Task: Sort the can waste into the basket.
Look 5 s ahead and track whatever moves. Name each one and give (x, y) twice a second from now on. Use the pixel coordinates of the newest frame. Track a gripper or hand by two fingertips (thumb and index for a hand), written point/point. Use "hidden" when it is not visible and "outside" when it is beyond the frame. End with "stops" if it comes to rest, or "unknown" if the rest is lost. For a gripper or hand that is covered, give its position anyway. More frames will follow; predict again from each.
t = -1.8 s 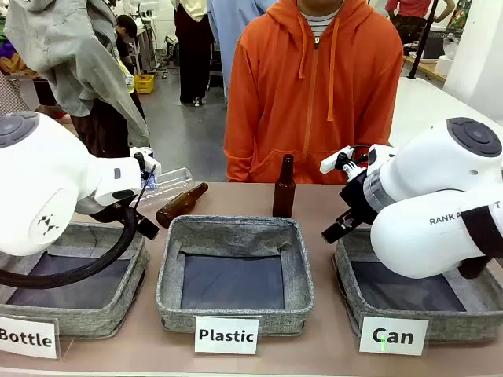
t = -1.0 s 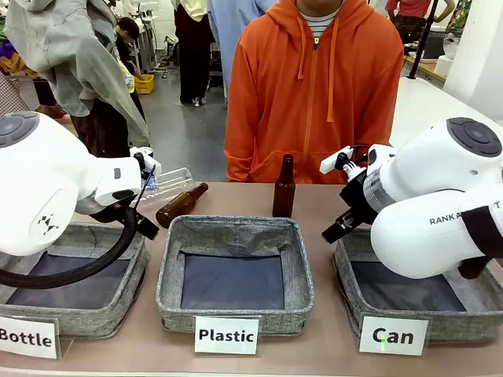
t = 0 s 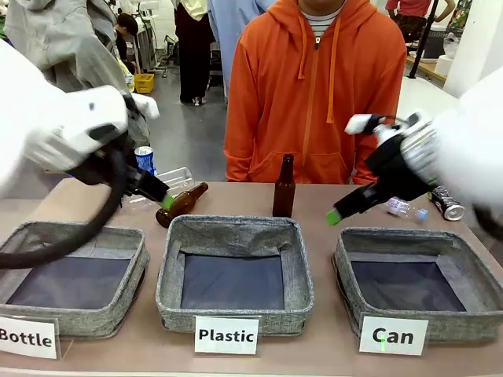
brown glass bottle: (181, 205) (181, 205) (181, 205) (181, 205) (181, 205) (181, 205) (184, 206) (181, 203) (152, 192) (117, 216) (99, 258)
hand on the left: outside outside (247, 186)/(240, 193) (257, 136)/(256, 142) (228, 141)/(222, 149) (188, 203)/(160, 201) (192, 210)/(163, 210) (189, 210)/(160, 207) (163, 199)/(125, 197) (136, 222)/(91, 221) (122, 258)/(72, 256)
robot's left gripper: (168, 203)/(135, 191) (32, 144)/(30, 163) outside outside outside outside outside outside outside outside outside
robot's right gripper: (358, 207)/(331, 215) (471, 187)/(479, 158) outside outside outside outside/(501, 177) outside outside outside outside/(491, 154) outside/(467, 159)

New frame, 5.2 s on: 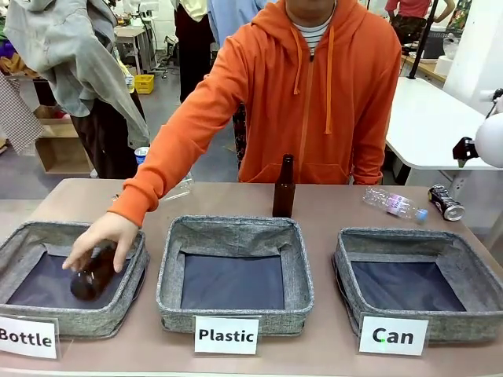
brown glass bottle: (94, 273) (67, 287) (51, 288) (55, 287) stops
dented black can: (446, 203) (446, 203) (446, 203) (446, 203) (446, 203) (446, 203) (444, 203) (451, 198) (473, 186) (495, 174) (497, 209)
hand on the left: (118, 269)/(65, 266) (128, 233)/(98, 239) (177, 183)/(163, 192) (231, 150)/(231, 156) outside outside outside outside outside outside outside
hand on the right: outside outside outside outside outside outside outside outside outside (369, 170)/(387, 178) (373, 187)/(397, 194)
robot's right gripper: (501, 164)/(461, 163) (483, 170)/(445, 169) (472, 177)/(435, 177) (463, 190)/(429, 190) (458, 197)/(424, 197) (444, 204)/(429, 204) (435, 205)/(433, 204) (441, 204)/(430, 204) (474, 182)/(461, 181) (494, 180)/(479, 183) (479, 192)/(475, 201)

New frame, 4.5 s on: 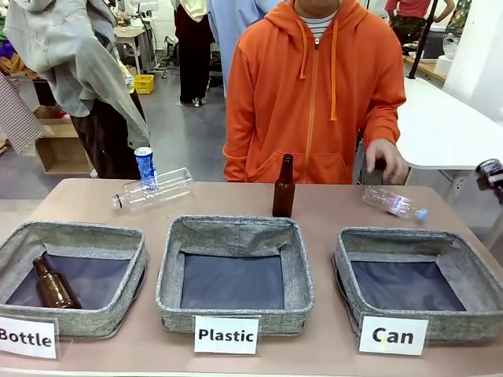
small plastic bottle with blue cap: (395, 204) (393, 204) (392, 203) (351, 150) (310, 126) (309, 123) (296, 104) (241, 159) (201, 235) (197, 275) (234, 278)
dented black can: (495, 174) (497, 209) (498, 243) (490, 222) (451, 276) (422, 290) (404, 299) stops
hand on the left: outside outside outside (281, 139)/(284, 146) (308, 113)/(314, 139) (310, 110)/(314, 133) (294, 96)/(303, 118) (253, 153)/(236, 171) (220, 225)/(180, 233) (211, 232)/(171, 236) (222, 166)/(210, 171)
hand on the right: (369, 170)/(387, 178) (373, 187)/(397, 194) (377, 203)/(407, 210) (331, 149)/(359, 152) (308, 114)/(316, 138) (315, 111)/(320, 125) (321, 129)/(334, 131) (341, 161)/(338, 174) (356, 185)/(361, 193) outside outside
robot's right gripper: (494, 180)/(479, 183) (479, 192)/(475, 201) (501, 245)/outside (486, 226)/(493, 237) (479, 207)/(497, 235) (477, 200)/(491, 224) (487, 199)/(490, 185) outside (496, 196)/outside stops

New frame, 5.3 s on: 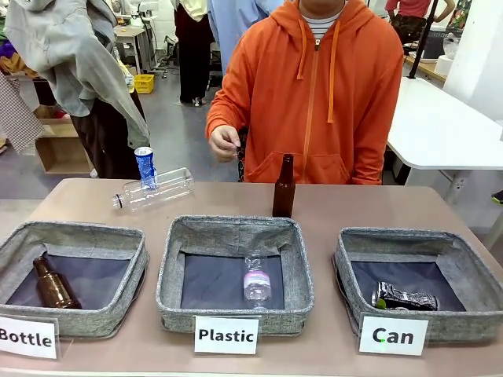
large clear plastic bottle: (155, 190) (155, 190) (155, 190) (155, 190) (155, 190) (155, 190) (155, 190) (155, 190) (155, 190) (155, 190) (176, 176)
hand on the left: (238, 144)/(235, 149) (248, 180)/(242, 187) outside outside outside (259, 145)/(256, 151) (251, 119)/(248, 125) (205, 151)/(188, 156) (165, 192)/(134, 188) (154, 205)/(121, 199) (181, 179)/(148, 179)
robot's left gripper: outside (66, 165)/(47, 193) (100, 150)/(81, 172) (102, 147)/(84, 169) (110, 150)/(92, 169) (111, 145)/(105, 149) (14, 127)/(34, 130) (94, 148)/(102, 147) (36, 130)/(51, 130) outside outside

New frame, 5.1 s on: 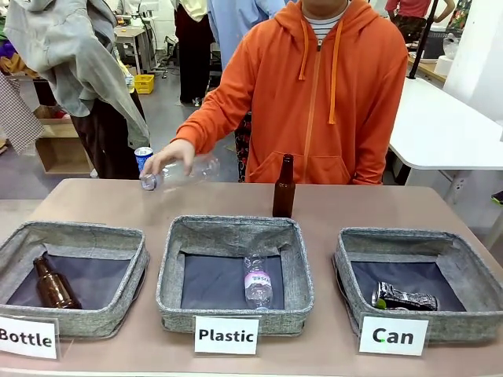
large clear plastic bottle: (182, 173) (214, 165) (215, 204) (209, 241) (200, 273) stops
dented blue can: (146, 168) (146, 168) (146, 168) (146, 168) (146, 168) (146, 168) (146, 168) (146, 168) (146, 168) (145, 168) (121, 146)
hand on the left: (188, 173)/(155, 174) (226, 161)/(196, 160) (243, 202)/(215, 190) (240, 239)/(218, 238) (233, 232)/(207, 236) (244, 180)/(233, 184) (253, 153)/(251, 158) (249, 180)/(243, 187) outside outside (269, 161)/(268, 169)
robot's left gripper: outside (34, 135)/(49, 134) (95, 156)/(102, 151) (111, 169)/(119, 163) (113, 168)/(119, 159) (127, 173)/(128, 157) (136, 173)/(136, 159) (142, 175)/(143, 162) (154, 174)/(155, 166) (153, 169)/(154, 166) (129, 149)/(133, 143)

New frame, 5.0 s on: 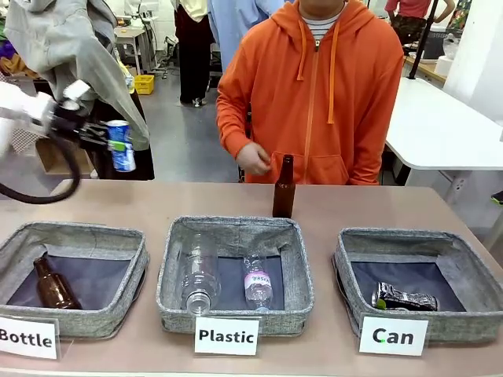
brown glass bottle: (284, 188) (284, 188) (284, 188) (281, 183) (258, 178) (208, 171) (157, 164) (123, 208) (103, 250) (99, 276) (86, 277)
dented blue can: (121, 146) (12, 157) (9, 224) (69, 204) (105, 192) hidden hidden hidden hidden hidden hidden
hand on the left: (269, 161)/(268, 169) (281, 138)/(274, 147) (296, 159)/(285, 178) (292, 170)/(284, 180) (269, 176)/(261, 178) (220, 173)/(205, 170) (171, 170)/(149, 162) (140, 217)/(110, 209) (119, 249)/(84, 241) (132, 222)/(102, 219) (172, 146)/(160, 151)
robot's left gripper: (129, 149)/(133, 143) (19, 163)/(35, 154) (11, 234)/(29, 219) (28, 221)/(46, 207) (148, 195)/(157, 182) outside/(3, 142) outside outside outside outside outside
robot's right gripper: (498, 200)/outside (498, 200)/outside (498, 200)/outside (498, 200)/outside outside outside stops

